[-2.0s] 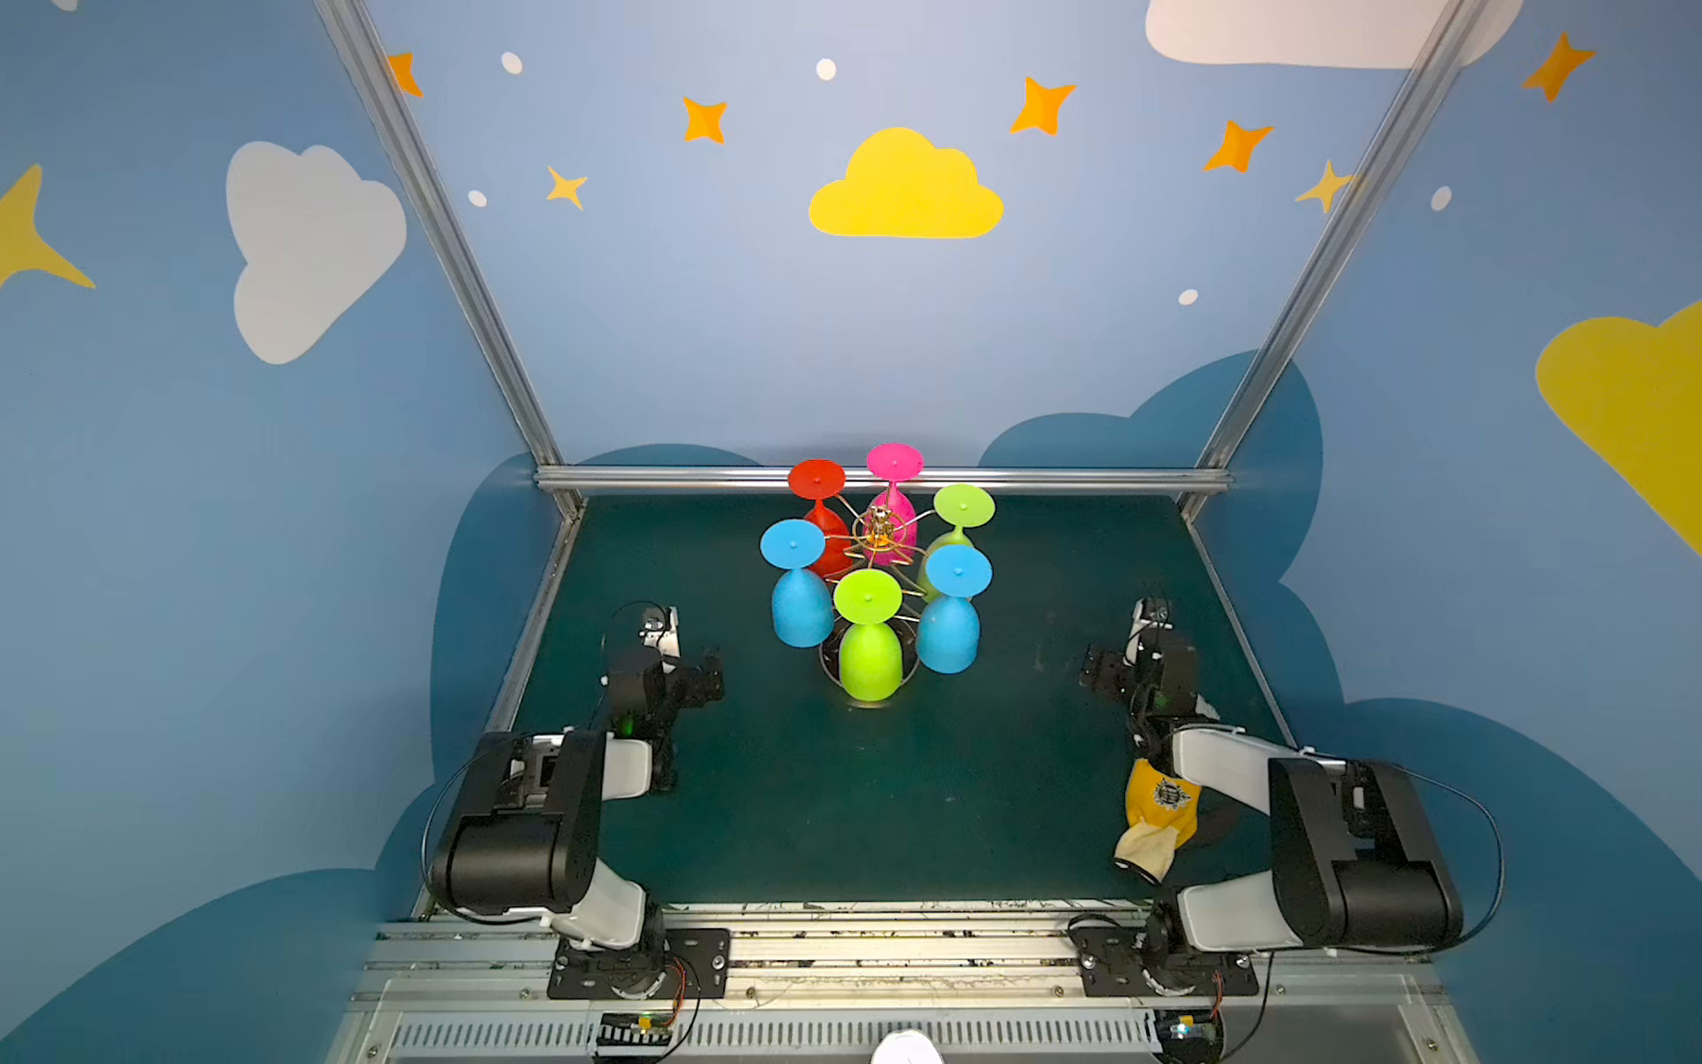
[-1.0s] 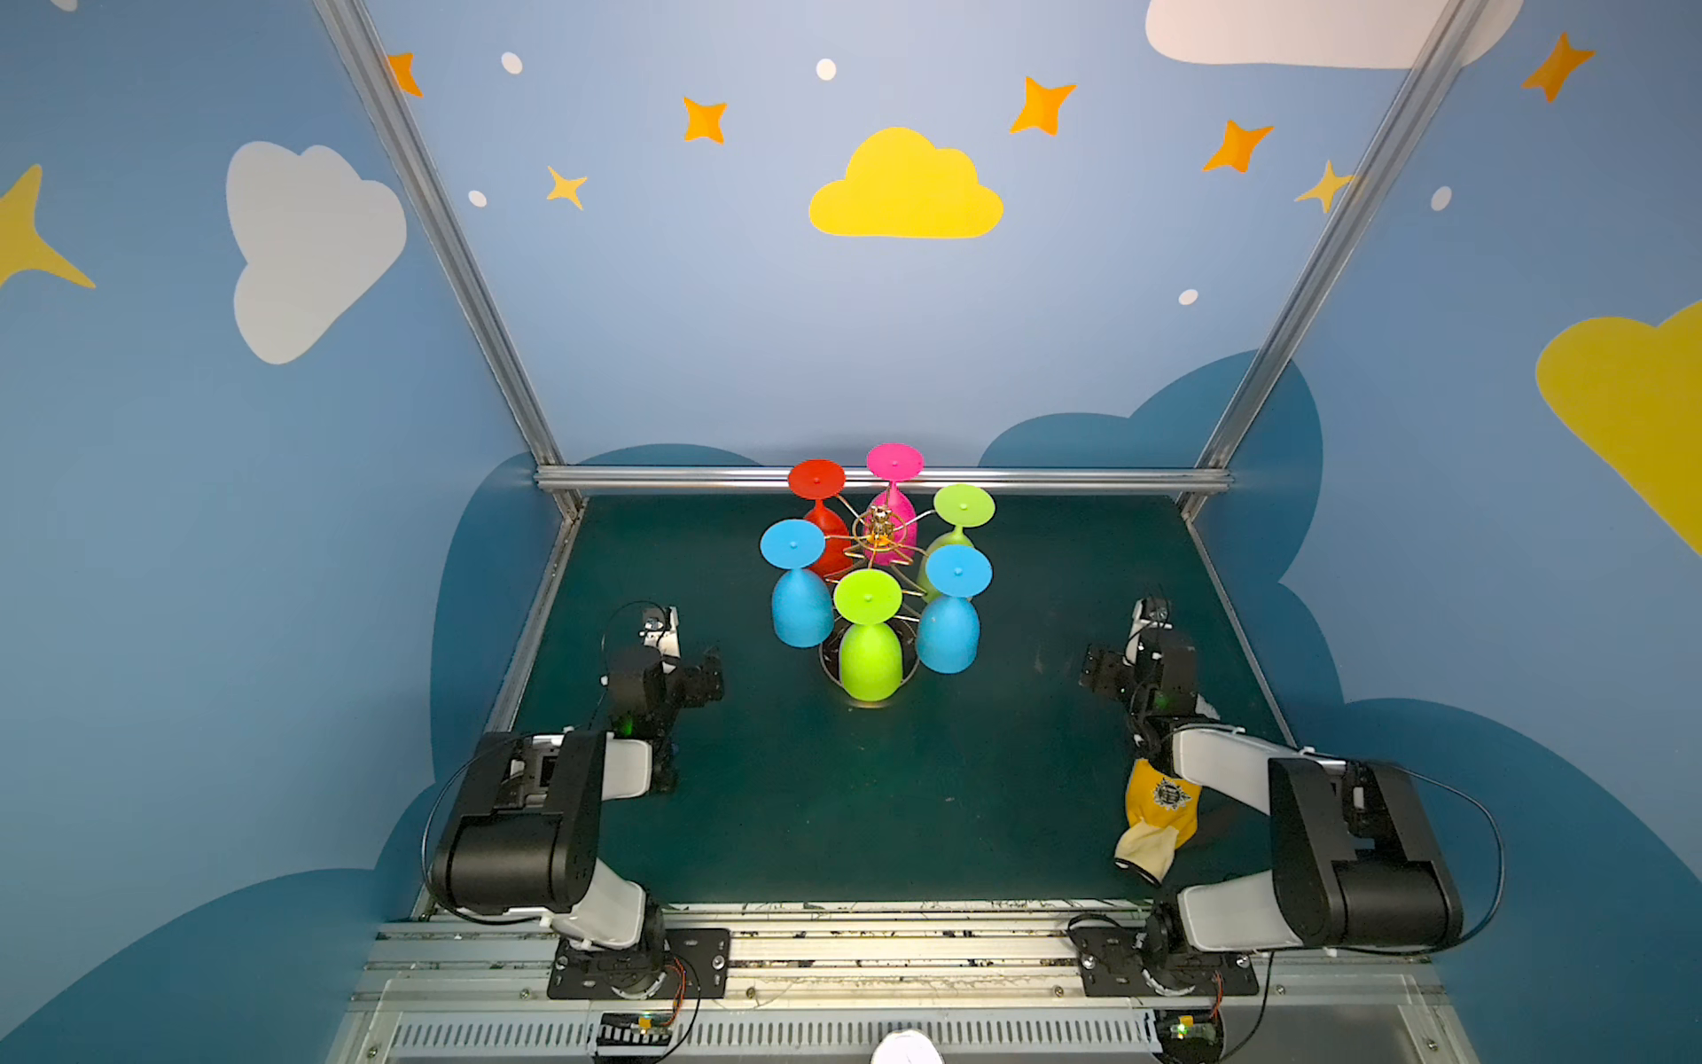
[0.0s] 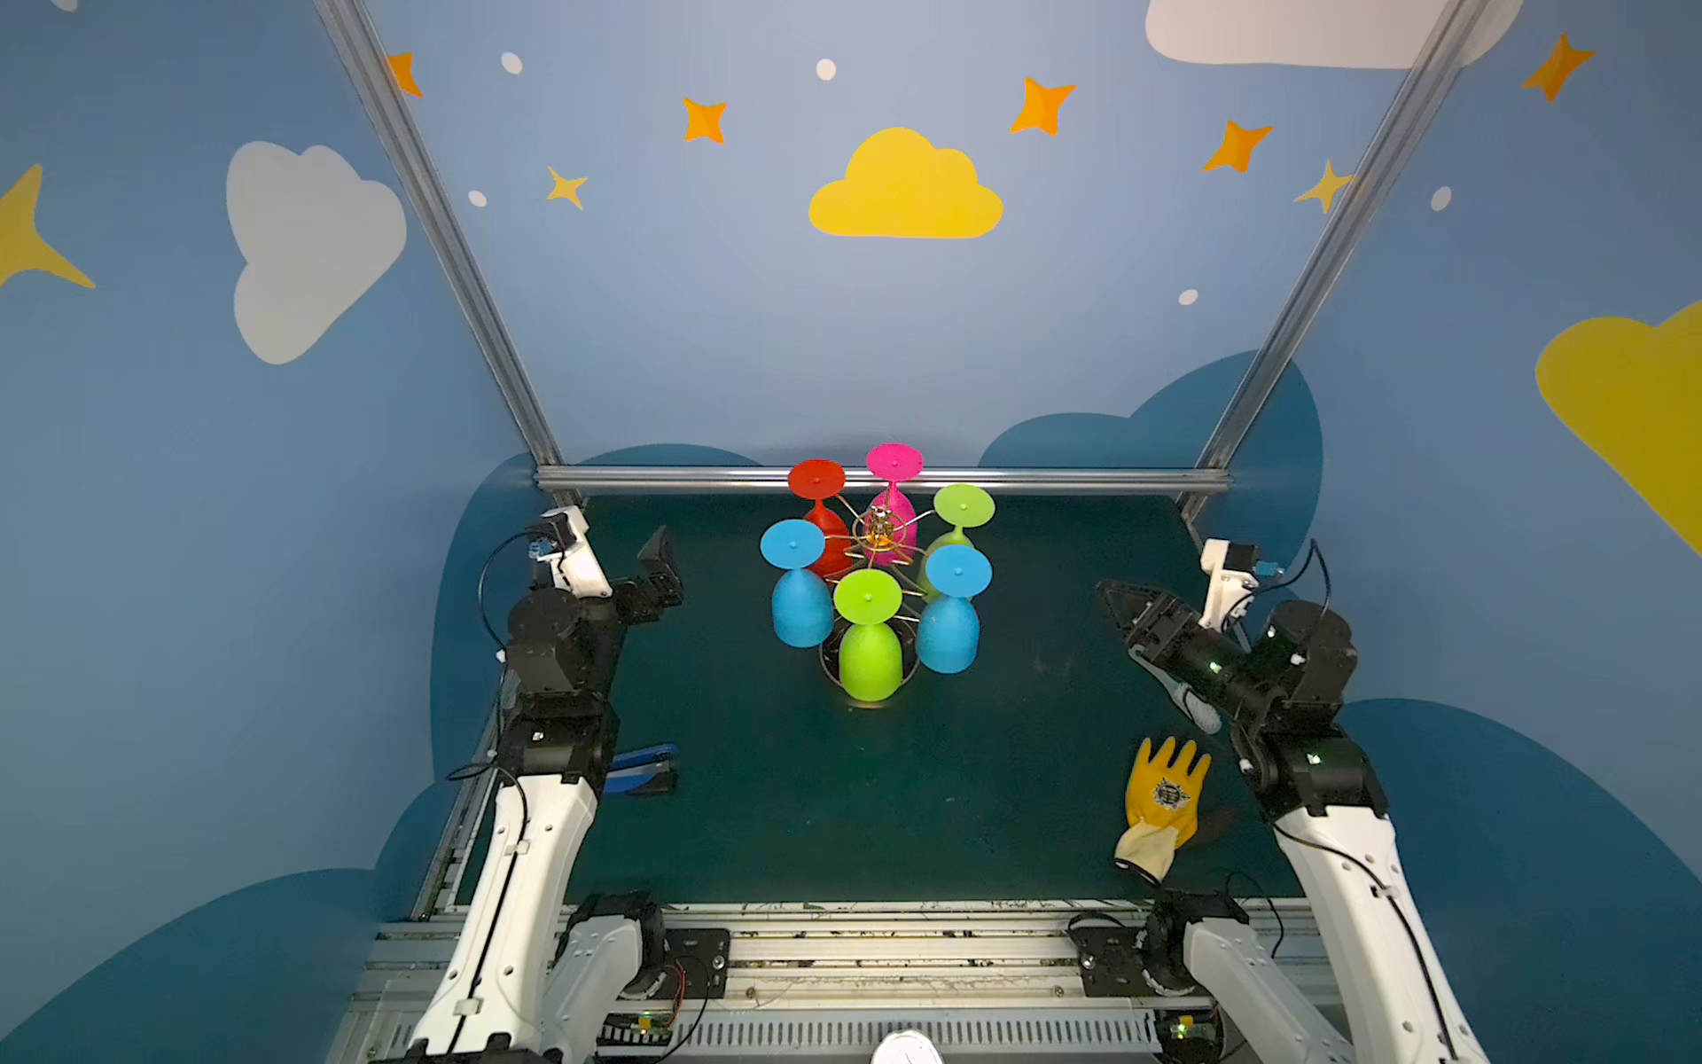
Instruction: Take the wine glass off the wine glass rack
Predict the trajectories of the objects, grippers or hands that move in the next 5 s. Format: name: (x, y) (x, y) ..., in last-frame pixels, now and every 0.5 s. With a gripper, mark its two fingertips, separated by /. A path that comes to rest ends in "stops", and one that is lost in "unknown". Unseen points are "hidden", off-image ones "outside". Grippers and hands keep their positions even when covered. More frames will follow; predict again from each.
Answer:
left gripper: (662, 527)/(668, 537) (668, 543)/(674, 553) (671, 553)/(676, 561) stops
right gripper: (1109, 583)/(1104, 601) (1023, 571)/(1020, 585) (977, 561)/(974, 571) (971, 559)/(969, 567) (973, 553)/(971, 561) (970, 544)/(967, 552) (965, 539)/(963, 547) (951, 533)/(949, 541) (939, 543)/(936, 551) (939, 551)/(936, 559) (973, 583)/(971, 591)

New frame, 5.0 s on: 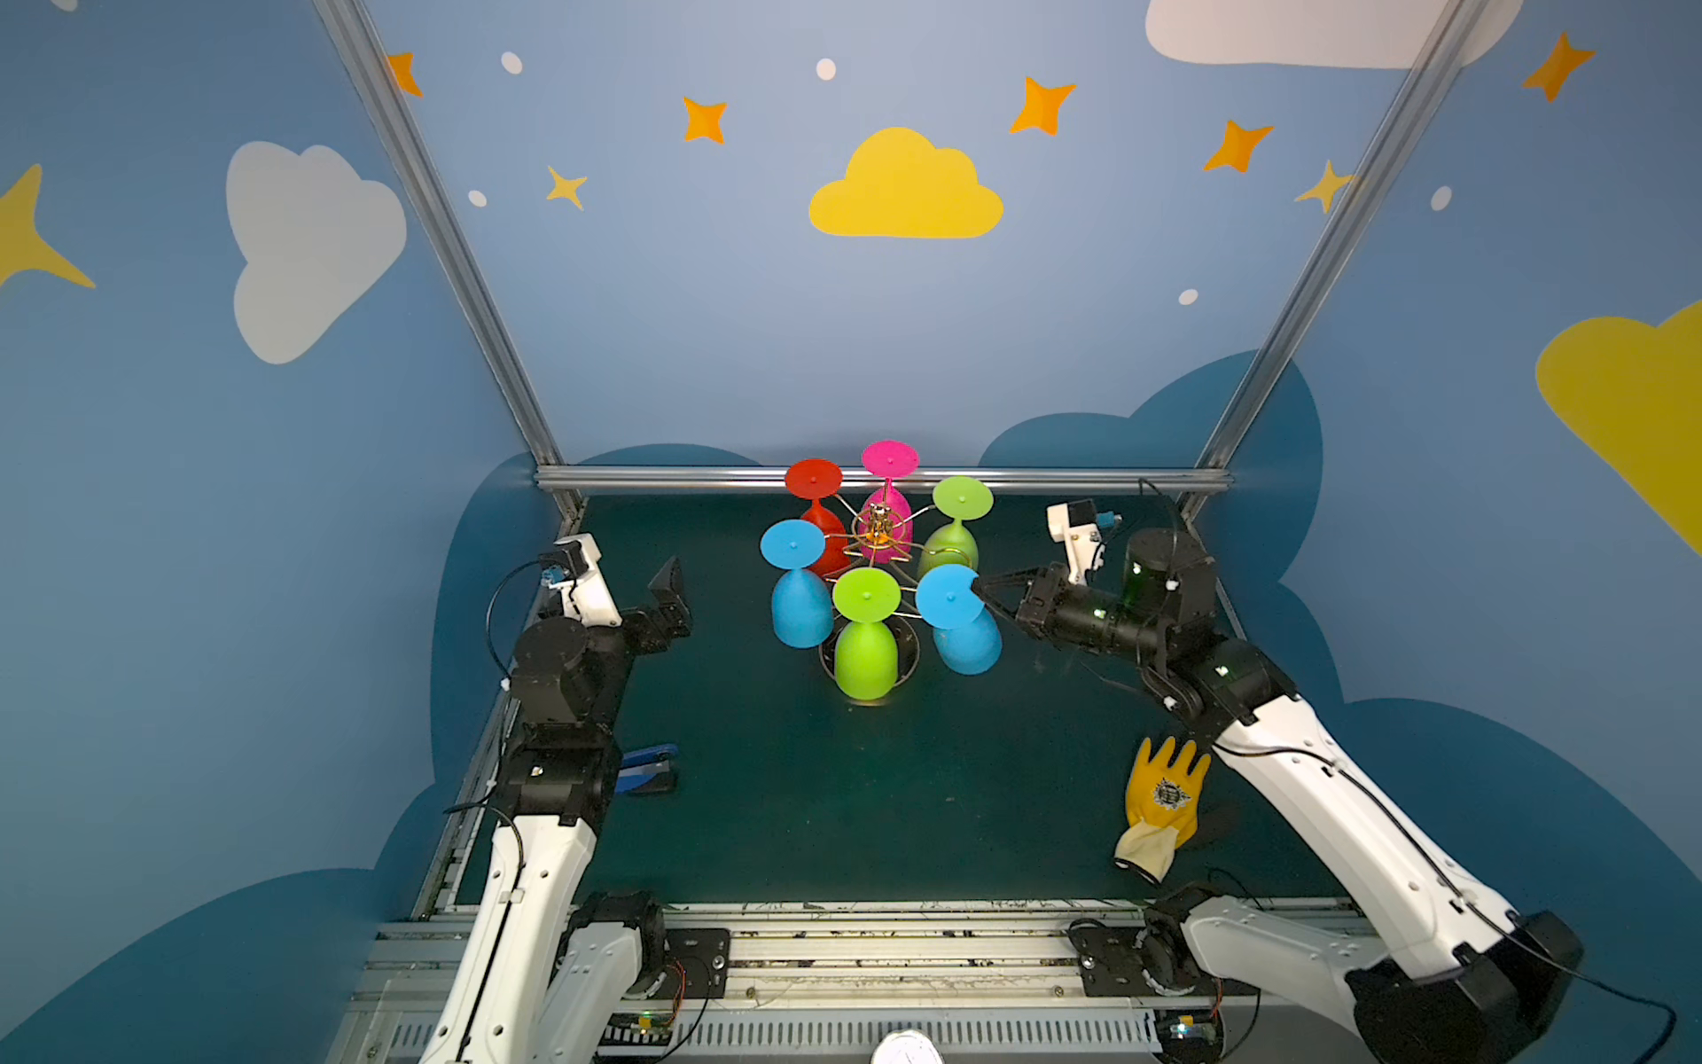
blue plastic wine glass: (960, 620) (1031, 606) (1045, 572) (1003, 559) (992, 556) (988, 552) (984, 548) (983, 541) (986, 536) (983, 538) (997, 546)
left gripper: (676, 559)/(681, 567) (740, 521)/(747, 529) (891, 521)/(894, 537) (987, 556)/(987, 564) (987, 548)/(987, 556) (982, 535)/(982, 543) (976, 521)/(976, 529) (973, 509)/(973, 517) stops
right gripper: (973, 583)/(971, 591) (1042, 585)/(1039, 593) (1066, 559)/(1061, 567) (1021, 548)/(1018, 556) (1016, 545)/(1013, 553) (1030, 540)/(1007, 570) (1045, 535)/(1001, 586) (1041, 536)/(985, 592) (1021, 544)/(963, 583) (1014, 546)/(954, 582) (1018, 556)/(967, 589)

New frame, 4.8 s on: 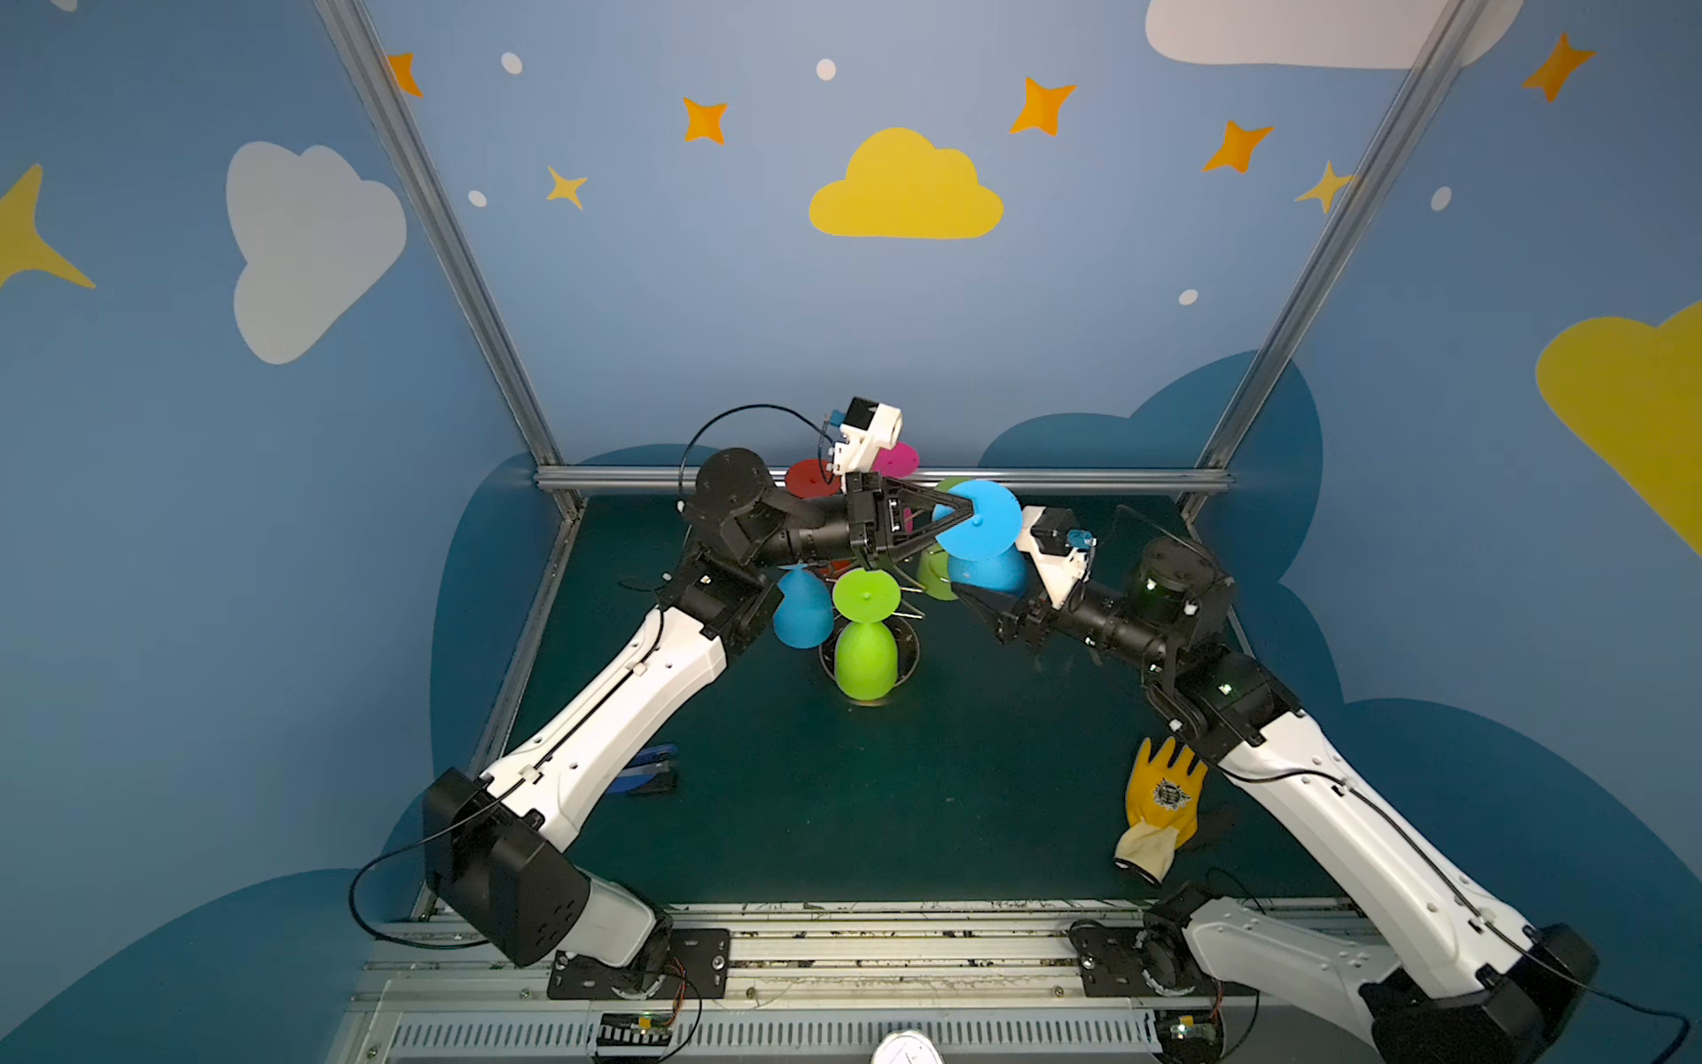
blue plastic wine glass: (981, 540) (1021, 556) (1051, 571) (1036, 579) (1015, 586) (1012, 589) (1021, 584) (1020, 571) (1016, 573) (1014, 564) (1037, 548)
left gripper: (973, 503)/(973, 513) (948, 503)/(954, 512) (932, 506)/(944, 514) (952, 518)/(964, 530) (964, 517)/(971, 531) (962, 514)/(969, 527) (951, 509)/(959, 520) (936, 510)/(944, 521) (931, 513)/(939, 523) (929, 515)/(939, 526) (912, 532)/(925, 540)
right gripper: (1011, 548)/(952, 585) (1028, 569)/(989, 594) (1041, 585)/(1016, 601) (1034, 584)/(1004, 603) (1016, 593)/(983, 614) (1014, 597)/(981, 616) (1030, 597)/(1000, 612) (1108, 592)/(1062, 624) (1116, 584)/(1074, 609) (1094, 577)/(1068, 599) (1106, 567)/(1088, 588)

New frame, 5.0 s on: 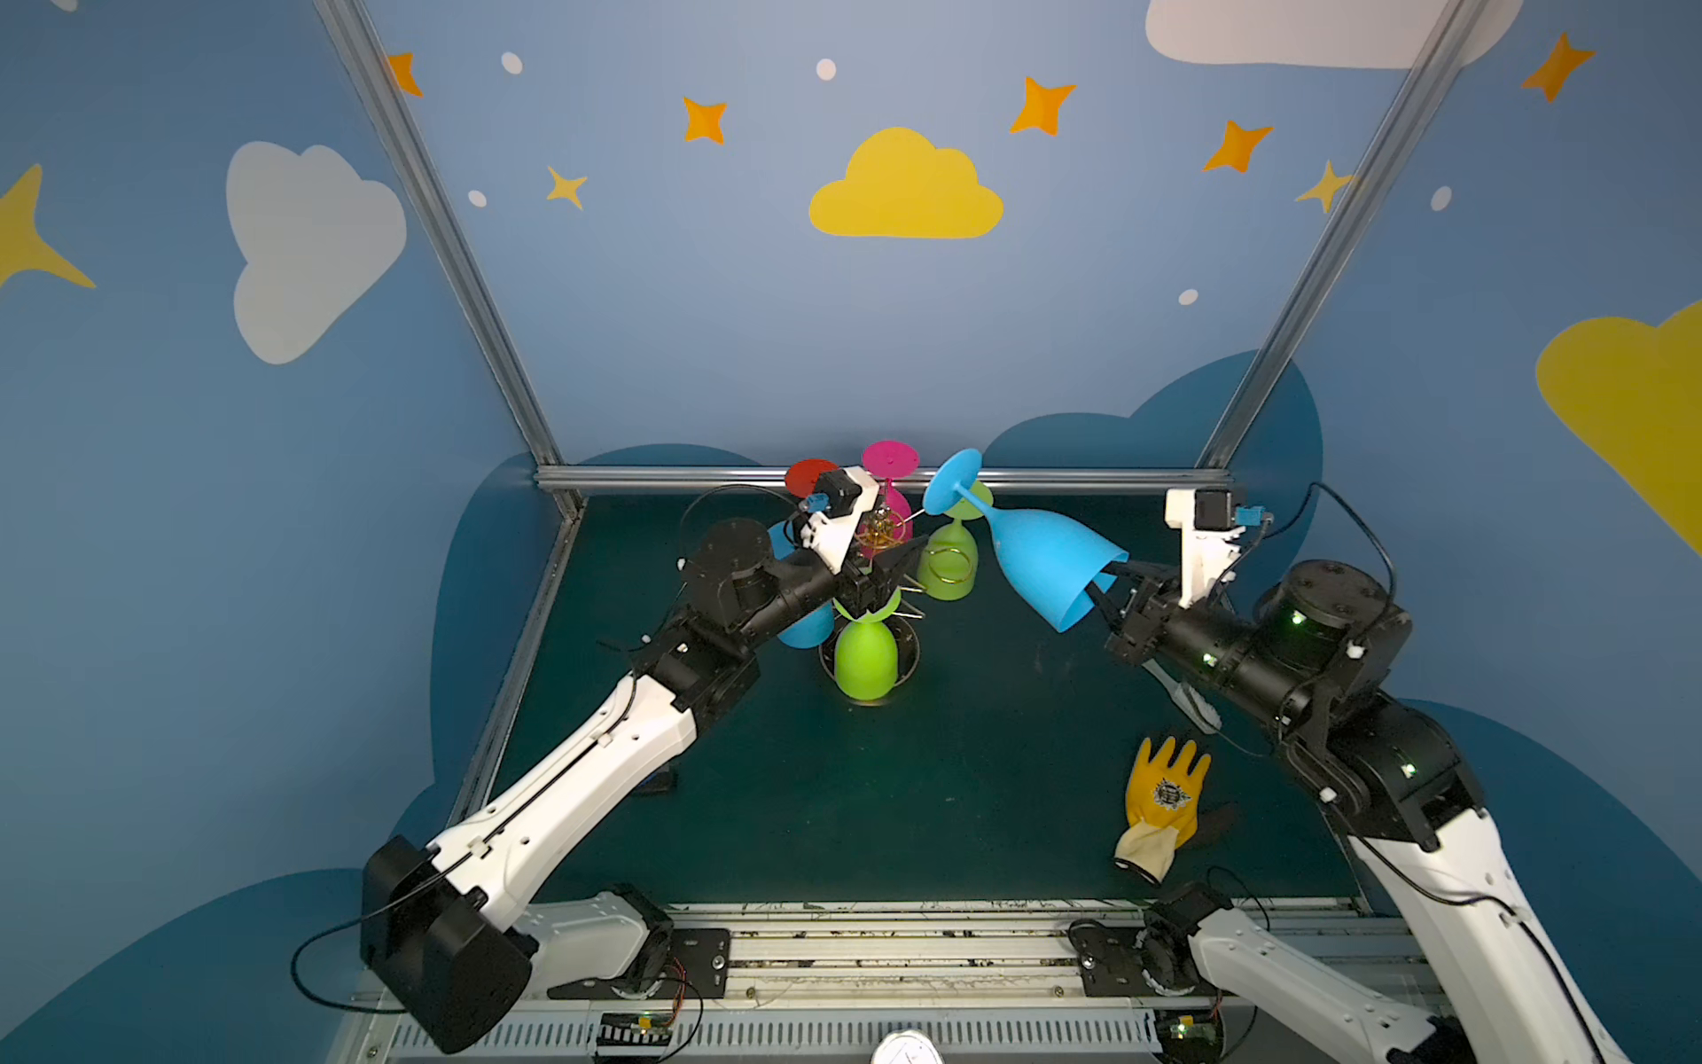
blue plastic wine glass: (1037, 548) (1090, 548) (1076, 552) (1061, 555) (1048, 558) stops
left gripper: (912, 532)/(925, 540) (747, 572)/(753, 583) (710, 571)/(715, 580) (672, 569)/(678, 578) (663, 571)/(669, 579) (659, 575)/(664, 583) (657, 577)/(662, 585) (657, 577)/(662, 585) (655, 579)/(661, 587) (669, 589)/(674, 597) (668, 592)/(673, 600)
right gripper: (1106, 567)/(1088, 588) (1138, 551)/(1133, 559) (1109, 546)/(1106, 557) (1080, 541)/(1080, 556) (1060, 536)/(1061, 552) (1048, 542)/(1051, 556) (1047, 541)/(1049, 556) (1049, 535)/(1050, 552) (1065, 502)/(1063, 519) (1092, 497)/(1088, 512) (1084, 564)/(1074, 577)

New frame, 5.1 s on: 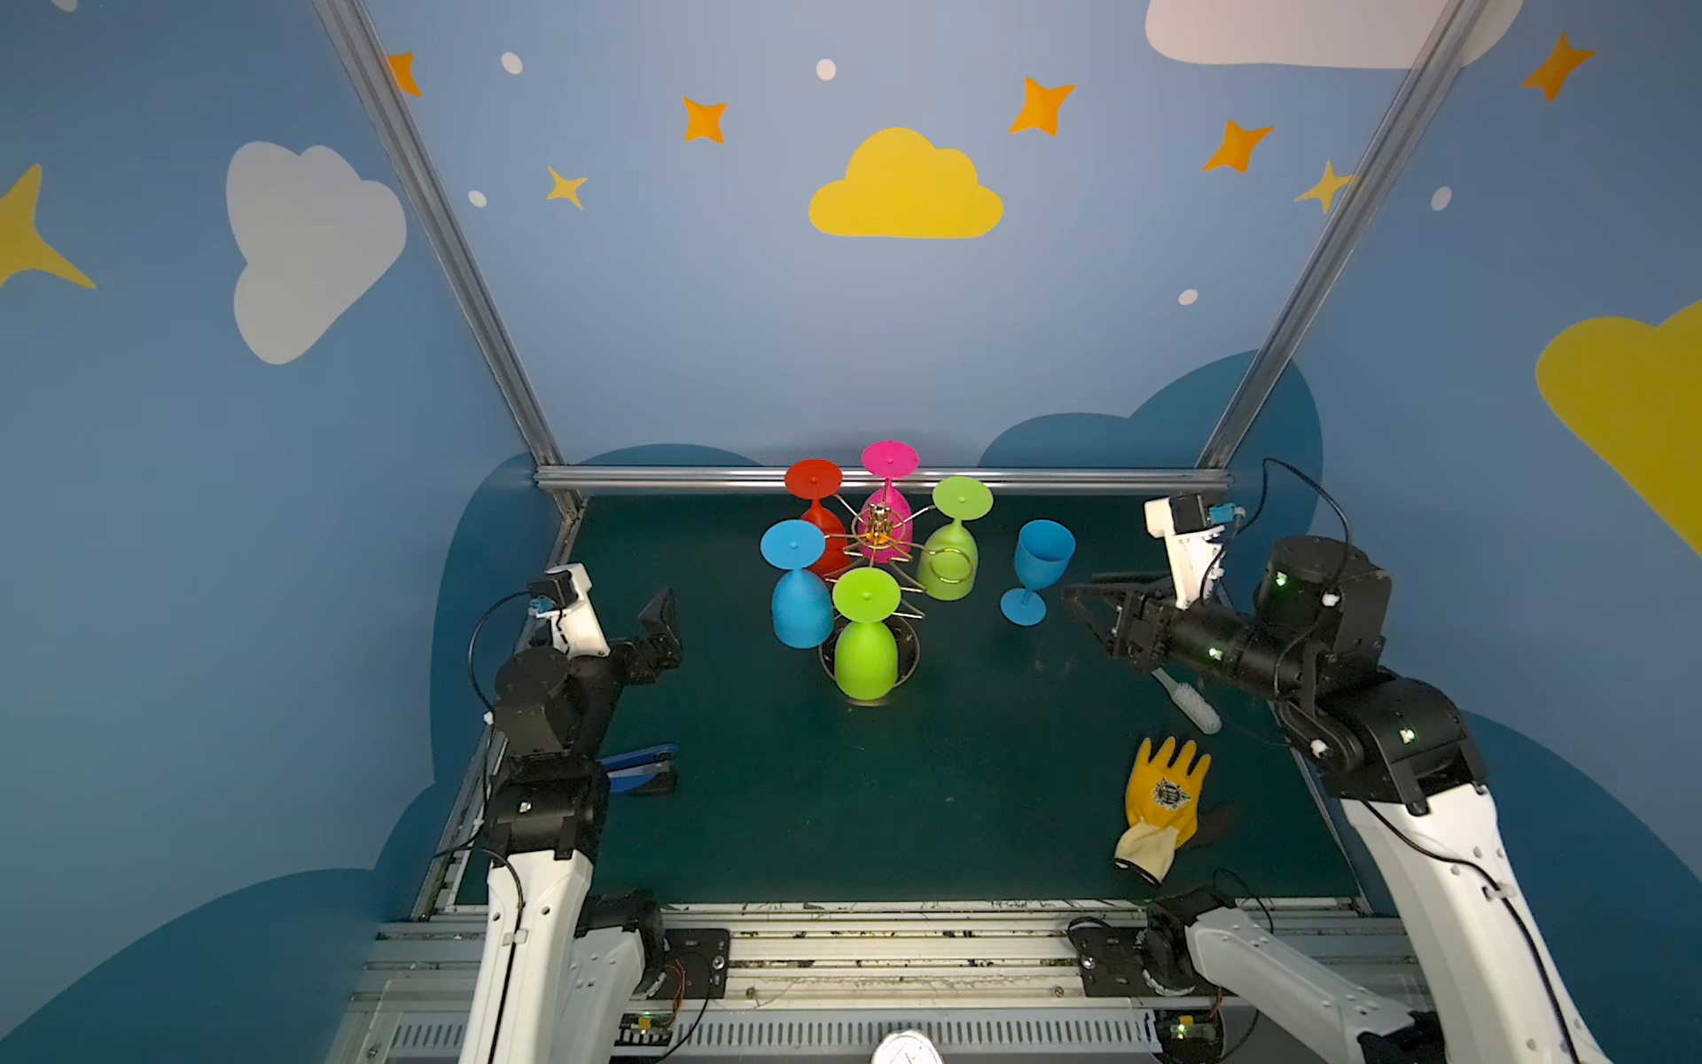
green plastic wine glass: (867, 638) (867, 638) (867, 638) (867, 638) (874, 624) (880, 609) (876, 605) (874, 599) stops
right gripper: (1077, 583)/(1066, 596) (1002, 642)/(994, 653) (928, 622)/(923, 638) (888, 593)/(886, 604) (884, 585)/(882, 595) (880, 577)/(878, 585) (880, 569)/(878, 577) (881, 562)/(878, 570) (882, 553)/(879, 561) stops

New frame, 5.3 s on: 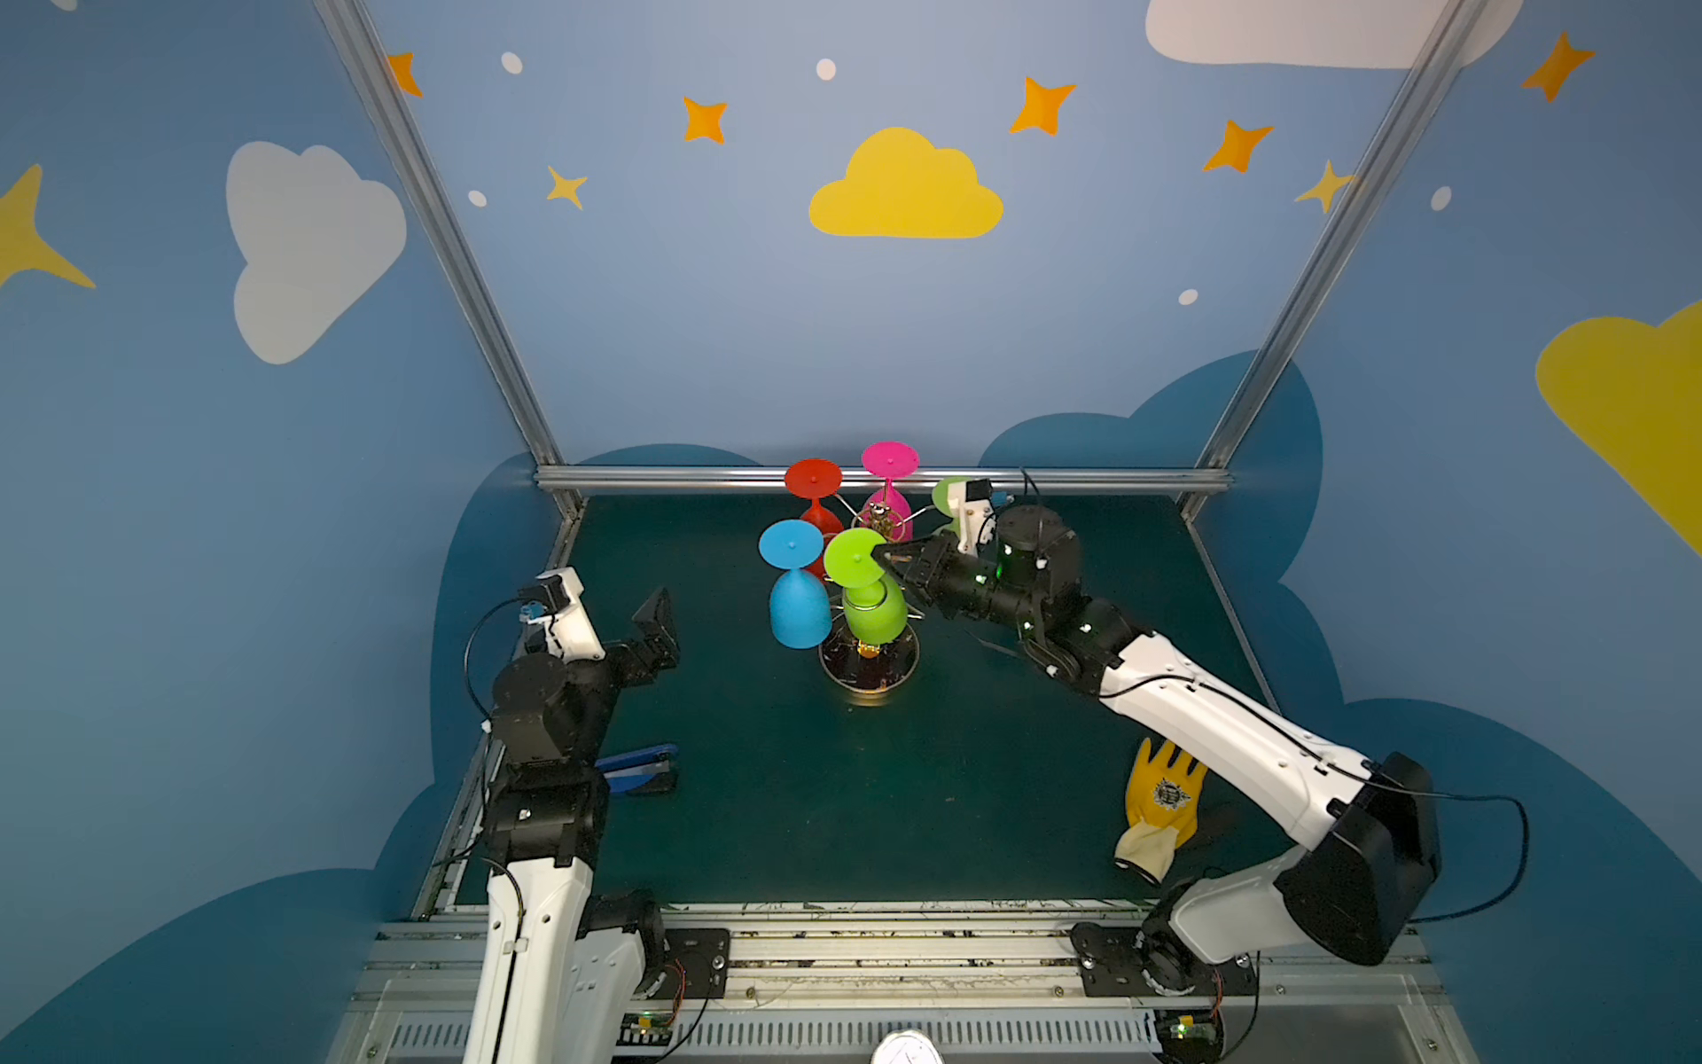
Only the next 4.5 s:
green plastic wine glass: (867, 588) (853, 596) (846, 617) (874, 643) (955, 636) (992, 574) (951, 568) (910, 563) (892, 561) (888, 560)
left gripper: (662, 588)/(668, 596) (662, 588)/(668, 596) (662, 587)/(667, 596) (660, 584)/(666, 594) (673, 574)/(681, 583) (729, 563)/(739, 573) (798, 570)/(803, 579) (866, 577)/(868, 585) (892, 577)/(892, 585) (884, 565)/(884, 573)
right gripper: (872, 548)/(870, 556) (856, 556)/(854, 564) (846, 579)/(844, 587) (874, 611)/(872, 619) (960, 615)/(957, 623) (1005, 563)/(1003, 571) (964, 559)/(963, 567) (923, 555)/(923, 563) (905, 553)/(905, 561) (903, 556)/(903, 564)

